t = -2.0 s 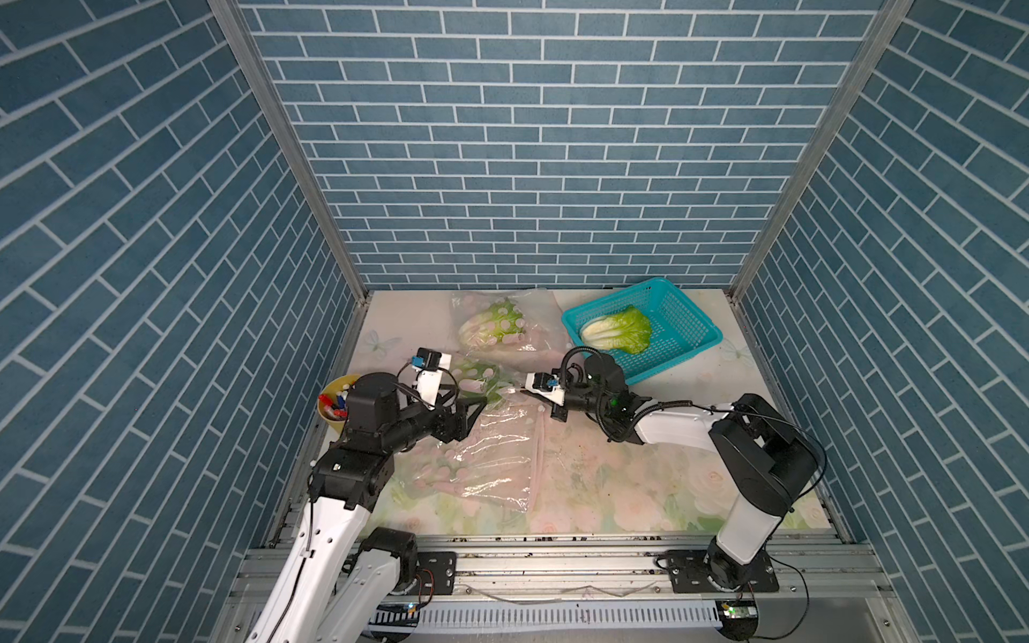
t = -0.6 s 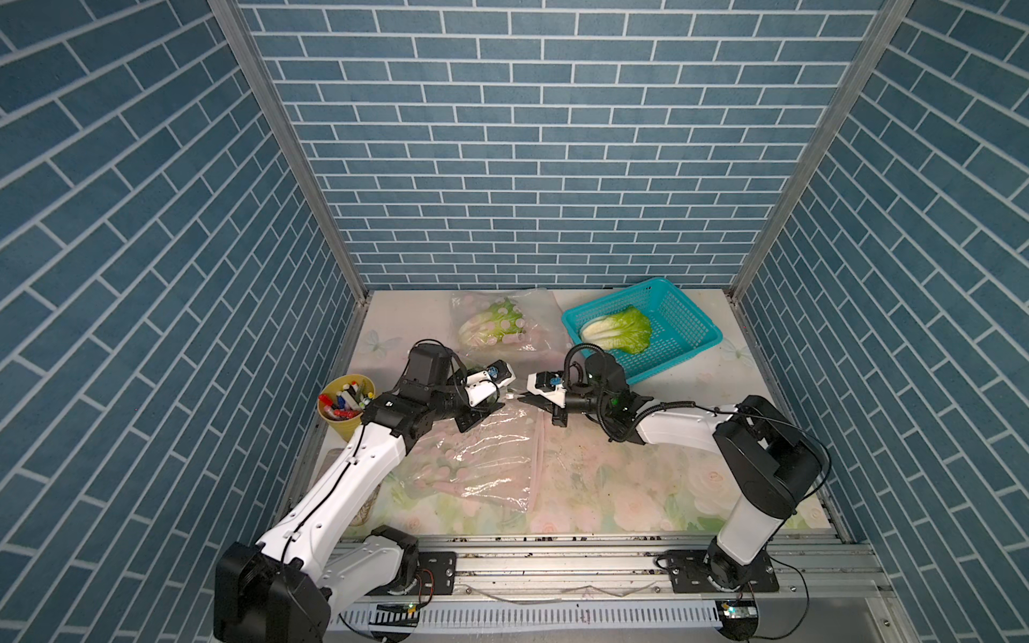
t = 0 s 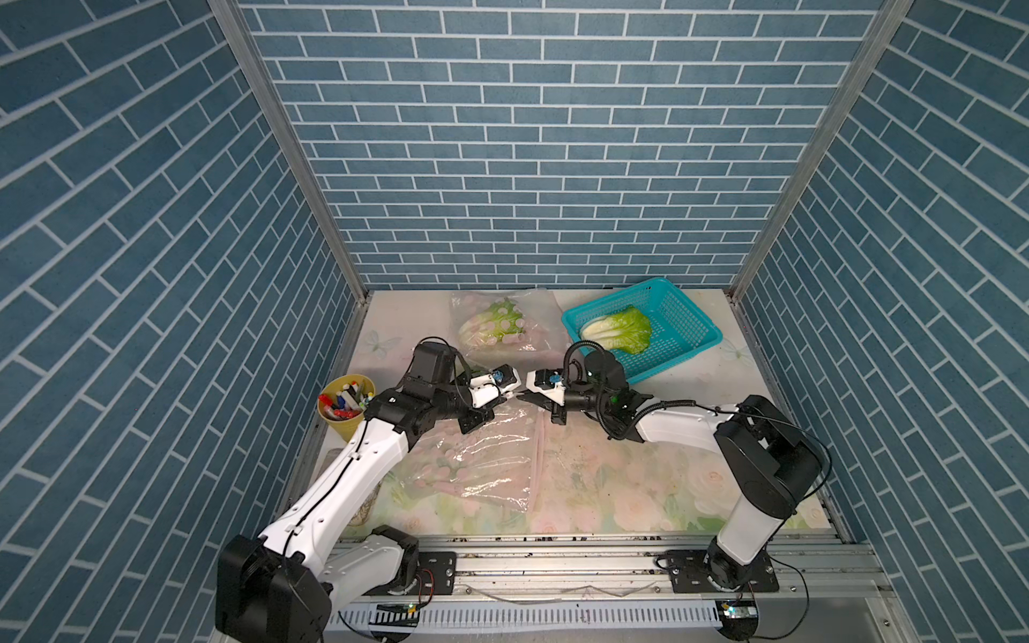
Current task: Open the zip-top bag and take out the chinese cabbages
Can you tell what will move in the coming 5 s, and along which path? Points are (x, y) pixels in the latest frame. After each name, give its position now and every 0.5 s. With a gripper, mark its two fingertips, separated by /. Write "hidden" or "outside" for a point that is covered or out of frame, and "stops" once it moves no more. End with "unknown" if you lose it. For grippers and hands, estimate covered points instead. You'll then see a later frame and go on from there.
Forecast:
robot's left gripper: (505, 400)/(505, 400) (506, 402)/(506, 403) (505, 404)/(505, 405) (505, 403)/(505, 404) (505, 406)/(505, 407) (503, 404)/(503, 405) (497, 402)/(497, 403) (490, 401)/(490, 402) stops
robot's right gripper: (518, 396)/(518, 395) (514, 404)/(516, 385) (510, 407)/(509, 392) (509, 414)/(508, 397) (507, 403)/(507, 389) (507, 400)/(507, 398) (509, 399)/(509, 396) (515, 404)/(515, 401) (531, 414)/(532, 412) (539, 416)/(540, 414) (548, 417)/(548, 415)

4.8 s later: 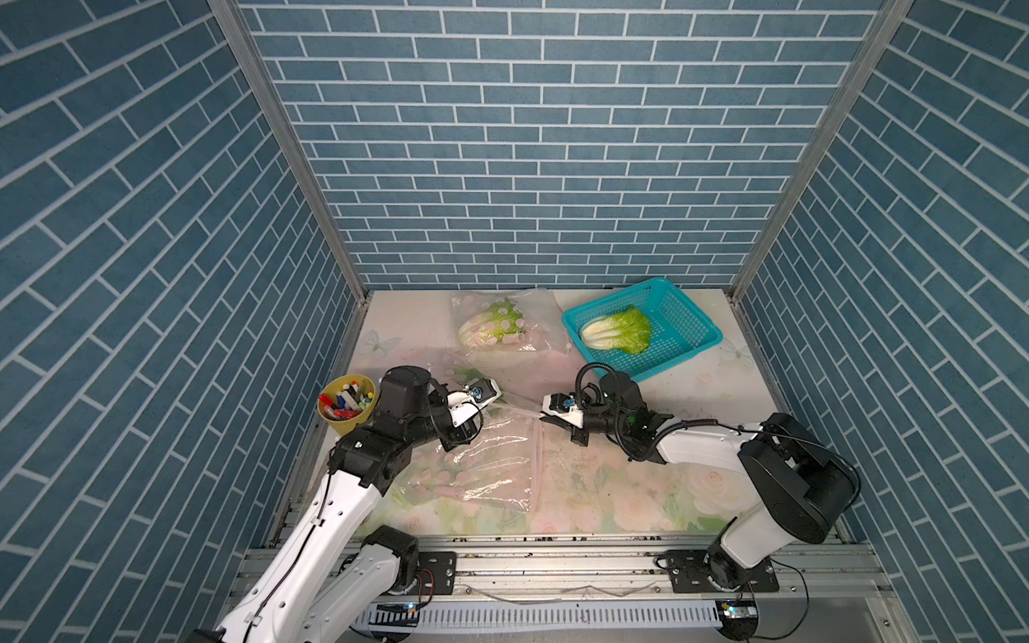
robot's left gripper: (484, 404)/(485, 405) (483, 403)/(484, 404) (485, 403)/(485, 404) (494, 419)/(494, 420) (495, 423)/(495, 424) (495, 423)/(495, 424) (495, 423)/(496, 424) (484, 400)/(502, 432) (433, 342)/(469, 351) (427, 381)/(442, 379) (435, 392)/(445, 390)
robot's right gripper: (543, 417)/(543, 414) (553, 419)/(553, 416) (562, 425)/(568, 410) (552, 415)/(554, 412) (547, 421)/(548, 420) (542, 423)/(542, 422) (525, 426)/(529, 420) (502, 415)/(523, 394) (508, 390)/(523, 381) (497, 395)/(509, 390) (481, 390)/(497, 388)

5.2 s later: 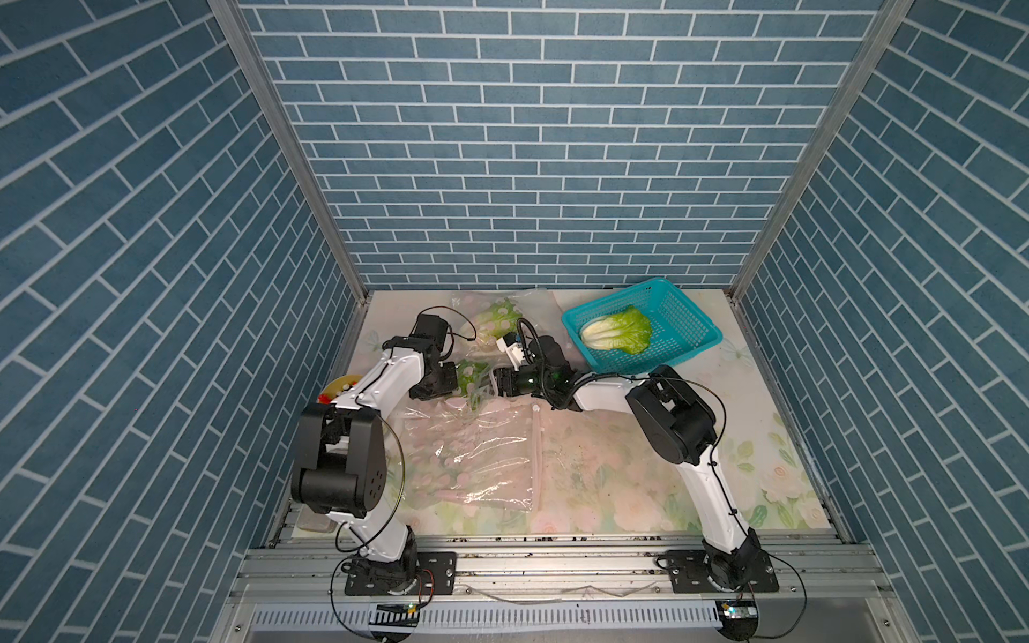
clear zip-top bag: (458, 386) (457, 385) (455, 384) (455, 383) (455, 382) (454, 381) (455, 384) (471, 377) (477, 366) (478, 368) (472, 376)
green chinese cabbage: (460, 383) (459, 383) (458, 384) (458, 381) (458, 379) (457, 378) (459, 383) (479, 376) (487, 364) (487, 369) (490, 384)
robot's left gripper: (436, 393)/(446, 391) (425, 388)/(451, 384) (418, 376)/(440, 370) (421, 375)/(442, 370) (424, 375)/(443, 370) (427, 375)/(446, 371) (419, 379)/(451, 373) (418, 390)/(457, 376) (434, 403)/(466, 383) (443, 393)/(448, 388) (426, 391)/(427, 390)
robot's right gripper: (475, 385)/(487, 384) (474, 396)/(484, 390) (475, 396)/(484, 386) (472, 381)/(478, 374) (462, 384)/(470, 376) (456, 384)/(465, 377) (462, 386)/(463, 385) (485, 375)/(486, 375) (492, 361)/(492, 361) (493, 369)/(493, 369) (502, 382)/(503, 382)

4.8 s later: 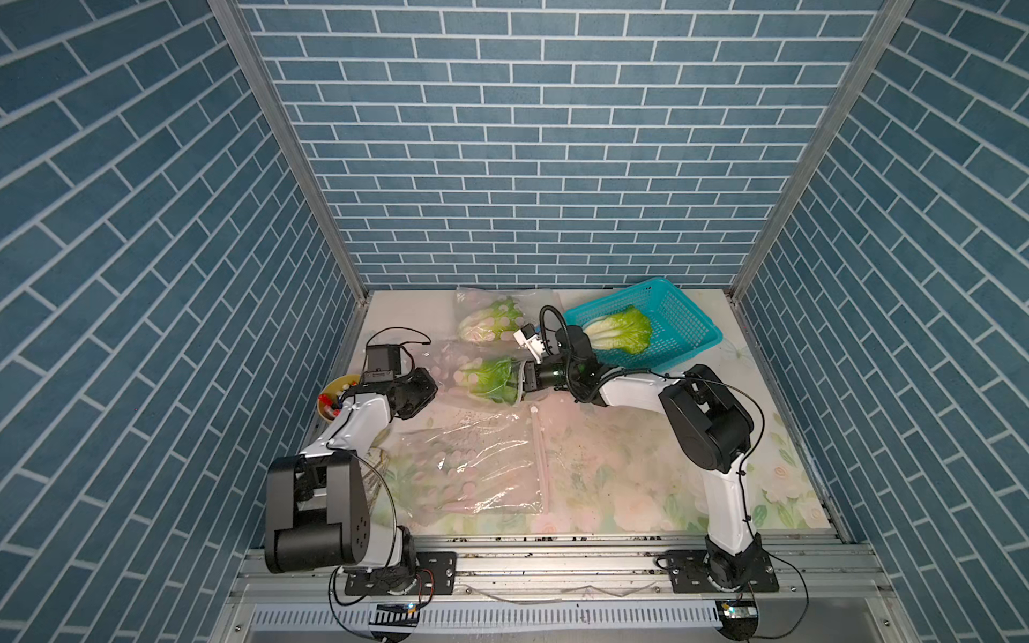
clear zip-top bag: (473, 375) (470, 380) (466, 387) (458, 389) (455, 390) (465, 389) (472, 388) stops
green chinese cabbage: (487, 379) (495, 392) (505, 408) (526, 387) (561, 362) (638, 303) (652, 300) (657, 310) (663, 321) stops
robot's left gripper: (434, 390)/(435, 390) (413, 396)/(414, 395) (408, 401)/(408, 400) (402, 405)/(402, 405) (393, 407)/(393, 407) (393, 395)/(427, 373) (403, 386)/(440, 369) (411, 378)/(449, 365) (431, 372)/(470, 364) (436, 370)/(475, 364) (454, 366)/(492, 356)
robot's right gripper: (499, 379)/(499, 379) (515, 388)/(515, 388) (525, 407)/(525, 407) (547, 389)/(548, 389) (570, 367)/(570, 367) (643, 298)/(643, 298) (665, 301)/(665, 301) (661, 309)/(661, 310) (660, 314)/(671, 323) (671, 328)/(689, 337) (656, 307)/(670, 311)

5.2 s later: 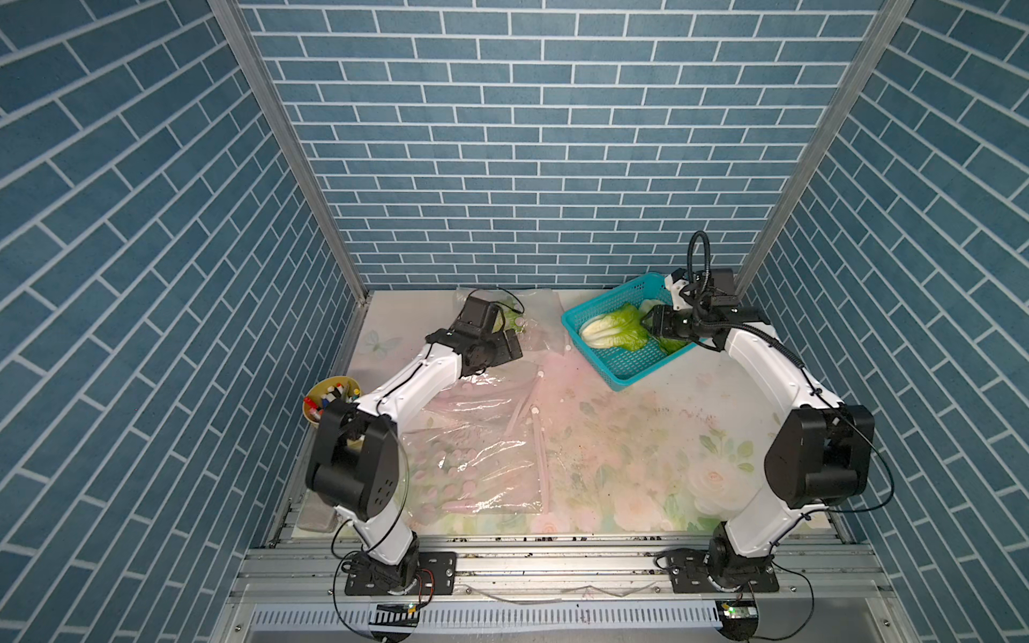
clear zip-top bag: (479, 391) (479, 391) (479, 391) (479, 391) (471, 398) (468, 406) stops
clear zip-top bag: (508, 320) (508, 320) (503, 320) (494, 325) (493, 345) (487, 356) (483, 363) (482, 367) stops
pale green chinese cabbage: (492, 323) (492, 323) (486, 322) (477, 325) (469, 345) (462, 359) (457, 369) (453, 374) (450, 380) stops
robot's left gripper: (480, 360)/(516, 347) (507, 358)/(534, 337) (513, 337)/(517, 333) (491, 323)/(491, 323) (479, 343)/(479, 343) (468, 361)/(469, 361) (465, 360)/(466, 360) (436, 346)/(469, 355) (482, 369)/(498, 394) (505, 370)/(510, 380) (502, 360)/(509, 373)
robot's right gripper: (642, 321)/(659, 324) (653, 322)/(674, 321) (651, 341)/(671, 340) (629, 364)/(649, 355) (566, 366)/(580, 346) (517, 380)/(528, 354) (512, 367)/(513, 366) stops

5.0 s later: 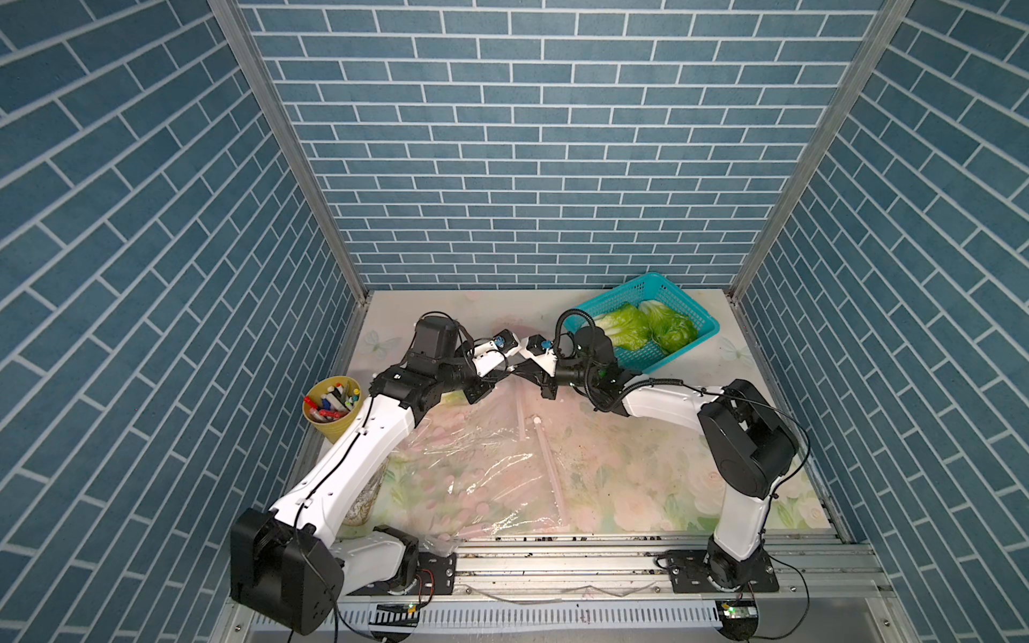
robot's left gripper: (502, 360)/(509, 373) (507, 364)/(508, 365) (511, 369)/(511, 370) (510, 375)/(510, 376) stops

